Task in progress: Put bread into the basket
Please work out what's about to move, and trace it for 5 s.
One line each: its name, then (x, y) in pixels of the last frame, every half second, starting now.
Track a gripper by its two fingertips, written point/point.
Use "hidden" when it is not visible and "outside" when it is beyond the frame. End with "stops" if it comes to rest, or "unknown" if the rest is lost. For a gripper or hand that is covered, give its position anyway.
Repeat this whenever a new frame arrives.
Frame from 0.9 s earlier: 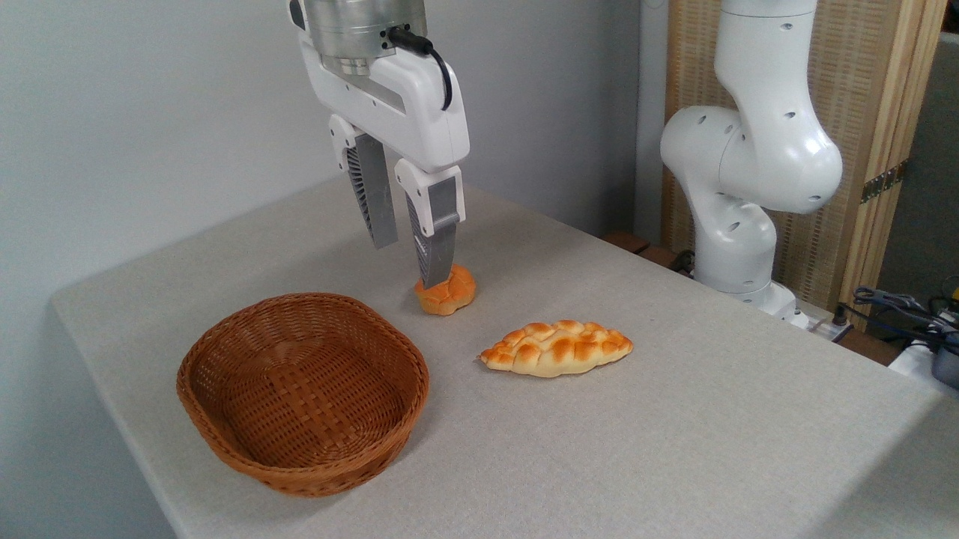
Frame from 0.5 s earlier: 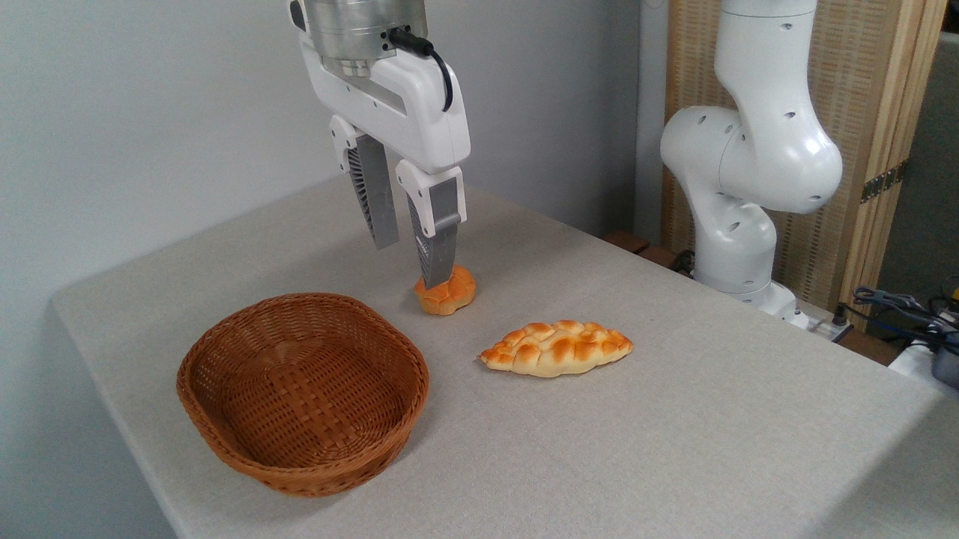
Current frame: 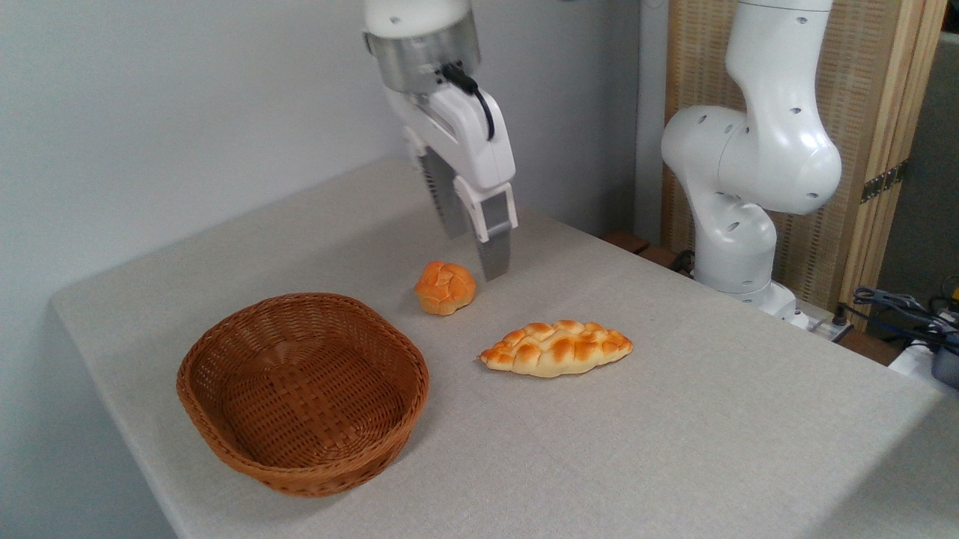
long braided bread: (556, 349) (556, 349) (556, 349) (556, 349) (555, 348) (522, 336) (388, 313) (301, 359) (312, 387) (316, 408) (319, 424)
robot gripper: (496, 275)/(457, 237) (532, 328)/(524, 295) (538, 356)/(535, 321) (541, 363)/(539, 333) (540, 361)/(539, 334) (508, 343)/(509, 322) (380, 319)/(382, 298) (296, 367)/(302, 344) (318, 384)/(316, 357) (369, 343)/(340, 310) (411, 310)/(360, 273)

